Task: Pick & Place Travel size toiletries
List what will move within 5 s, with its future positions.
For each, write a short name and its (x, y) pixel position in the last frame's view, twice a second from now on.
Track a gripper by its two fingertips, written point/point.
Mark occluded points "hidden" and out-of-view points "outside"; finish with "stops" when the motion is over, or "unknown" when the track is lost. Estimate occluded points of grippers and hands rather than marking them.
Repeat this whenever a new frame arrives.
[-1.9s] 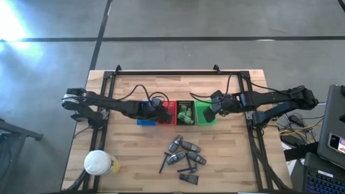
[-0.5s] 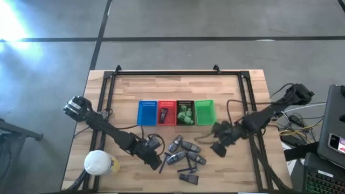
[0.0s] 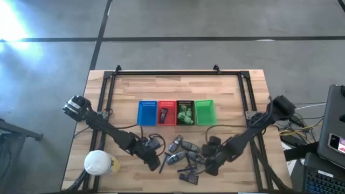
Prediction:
grey roll-on deodorant bottle: (197, 158) (197, 158) (192, 153) (187, 147) (181, 145) (180, 144) (179, 144) (176, 143) (166, 140) (159, 137) (155, 136)
robot's left gripper: (155, 154)/(159, 161) (153, 152)/(155, 161) (154, 148)/(155, 158) (169, 143)/(166, 151) (178, 143)/(174, 152) (185, 145)/(181, 153) (184, 145)/(180, 152) (181, 141)/(178, 148) (171, 127)/(171, 131) (166, 129)/(166, 132) (156, 130)/(155, 139)
robot's right gripper: (203, 164)/(205, 152) (197, 164)/(201, 154) (199, 163)/(201, 157) (194, 158)/(195, 152) (188, 156)/(188, 150) (186, 156)/(186, 151) (186, 156)/(186, 150) (187, 156)/(189, 146) (202, 138)/(207, 124) (213, 138)/(221, 127) (210, 143)/(217, 133)

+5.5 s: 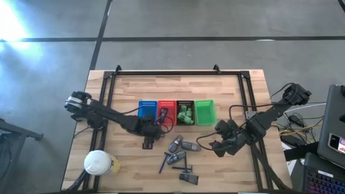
grey roll-on deodorant bottle: (151, 135) (152, 135) (153, 134) (147, 115) (145, 114) (145, 116) (145, 115) (144, 115) (144, 115) hidden hidden
grey roll-on deodorant bottle: (191, 147) (191, 147) (191, 147) (191, 147) (191, 147) (191, 147) (191, 147) (191, 147) (182, 127) (172, 112) (169, 109)
robot's left gripper: (154, 129)/(154, 138) (153, 135)/(153, 142) (150, 137)/(152, 143) (143, 108)/(150, 109) (141, 117)/(150, 118) (148, 113)/(158, 117) (149, 125)/(156, 133) (143, 125)/(148, 136) (152, 126)/(152, 140) (163, 118)/(166, 126) (168, 108)/(168, 114)
robot's right gripper: (210, 144)/(217, 133) (209, 143)/(216, 132) (209, 142)/(216, 131) (210, 131)/(216, 121) (208, 131)/(215, 120) (202, 147)/(205, 135) (191, 153)/(192, 140) (187, 151)/(189, 141) (179, 135)/(181, 129) (166, 111)/(168, 106) (166, 109)/(166, 104)

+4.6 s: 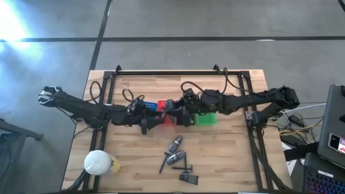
grey roll-on deodorant bottle: (170, 109) (169, 109) (169, 108) (167, 109) (158, 111) (148, 113) (150, 115) stops
robot's left gripper: (162, 114)/(164, 121) (170, 109)/(171, 116) (175, 109)/(177, 118) (175, 112)/(176, 118) (160, 108)/(164, 113) (141, 111)/(146, 113) (144, 112)/(153, 116) (151, 126)/(157, 132) (165, 138)/(172, 146) (168, 142)/(175, 149) (170, 142)/(173, 149)
robot's right gripper: (166, 112)/(167, 107) (166, 108)/(165, 103) (165, 108)/(165, 104) (165, 111)/(165, 106) (175, 101)/(178, 93) (179, 100)/(185, 93) (179, 103)/(185, 95) (195, 121)/(201, 112) (204, 132)/(210, 122) (208, 137)/(212, 126) (207, 138)/(211, 126)

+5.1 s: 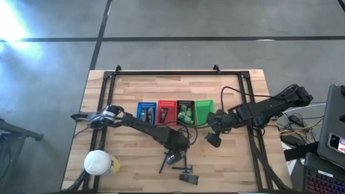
grey roll-on deodorant bottle: hidden hidden (162, 130) (162, 130) (160, 130) (150, 122) (147, 112) hidden (147, 114) stops
robot's left gripper: (171, 142)/(173, 149) (163, 129)/(166, 137) (164, 125)/(166, 133) (164, 123)/(165, 131) (163, 123)/(165, 131) (146, 120)/(150, 126) (142, 114)/(149, 116) (149, 118)/(157, 123) (170, 147)/(172, 159) (178, 151)/(181, 162) (176, 142)/(179, 150)
robot's right gripper: (205, 138)/(210, 127) (191, 134)/(195, 126) (170, 130)/(174, 126) (164, 131)/(168, 129) (165, 130)/(168, 129) (172, 126)/(178, 121) (185, 119)/(191, 114) (195, 130)/(200, 123) (204, 140)/(210, 132) (209, 148)/(215, 139) (210, 148)/(215, 140)

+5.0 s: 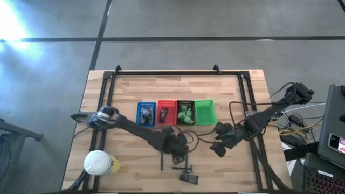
grey roll-on deodorant bottle: (176, 155) (166, 138) (156, 122) (149, 113) (149, 113) (150, 113) (149, 114) stops
robot's left gripper: (176, 142)/(179, 150) (147, 105)/(154, 108) (143, 106)/(151, 107) (144, 108)/(151, 110) (144, 110)/(152, 111) (148, 109)/(155, 110) (145, 111)/(152, 112) (144, 111)/(151, 113) (144, 111)/(151, 114) (143, 111)/(150, 115) (141, 112)/(148, 116)

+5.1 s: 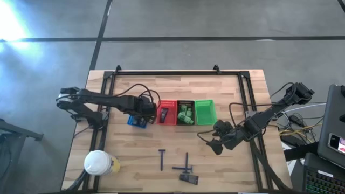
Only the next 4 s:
robot's left gripper: (140, 112)/(147, 116) (142, 107)/(148, 112) (124, 108)/(132, 111) (118, 110)/(119, 110) (127, 116)/(128, 116) (136, 117)/(136, 117) (131, 112)/(132, 113) (141, 127)/(143, 131) (137, 137)/(137, 142)
robot's right gripper: (207, 144)/(212, 136) (207, 145)/(213, 136) (208, 145)/(214, 136) (208, 145)/(214, 136) (208, 145)/(214, 136) (207, 145)/(213, 135) (211, 152)/(216, 143) (204, 173)/(206, 161) (193, 185)/(196, 172)

